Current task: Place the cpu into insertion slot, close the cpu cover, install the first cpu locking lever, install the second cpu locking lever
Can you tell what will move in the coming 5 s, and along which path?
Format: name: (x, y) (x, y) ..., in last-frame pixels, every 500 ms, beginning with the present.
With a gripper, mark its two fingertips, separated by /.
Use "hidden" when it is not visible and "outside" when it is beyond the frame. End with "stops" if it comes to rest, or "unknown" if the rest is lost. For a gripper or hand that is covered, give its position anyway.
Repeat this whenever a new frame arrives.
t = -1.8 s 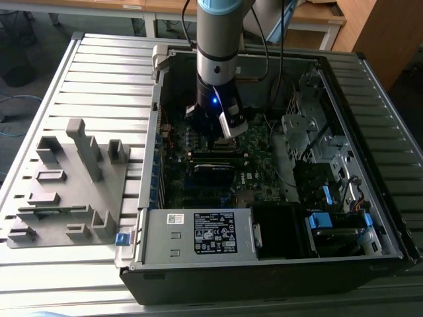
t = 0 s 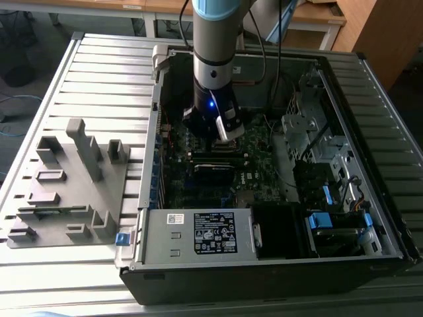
gripper: (200, 147)/(199, 147) (199, 147)/(199, 147) (198, 147)/(198, 147) (197, 147)/(197, 147) (196, 147)/(196, 147) (195, 146)/(195, 146) (194, 146)/(194, 146) stops

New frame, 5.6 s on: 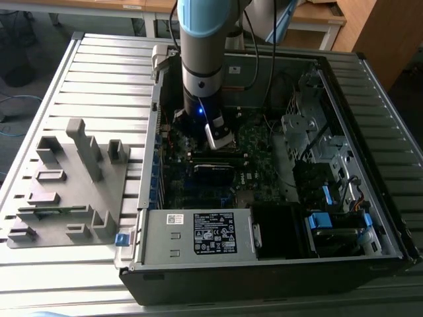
gripper: (191, 145)/(191, 145) (191, 142)/(191, 142) (191, 138)/(191, 138) (191, 136)/(191, 136) (193, 136)/(193, 136) (194, 136)/(194, 136) (194, 136)/(194, 136) (194, 136)/(194, 136) (195, 136)/(195, 136) (199, 136)/(199, 136) (202, 136)/(202, 136)

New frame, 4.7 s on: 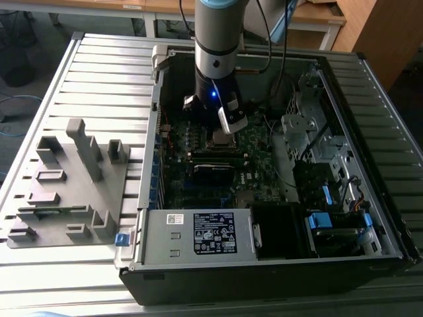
gripper: (200, 136)/(200, 136) (204, 135)/(203, 135) (208, 134)/(208, 134) (214, 133)/(213, 133) stops

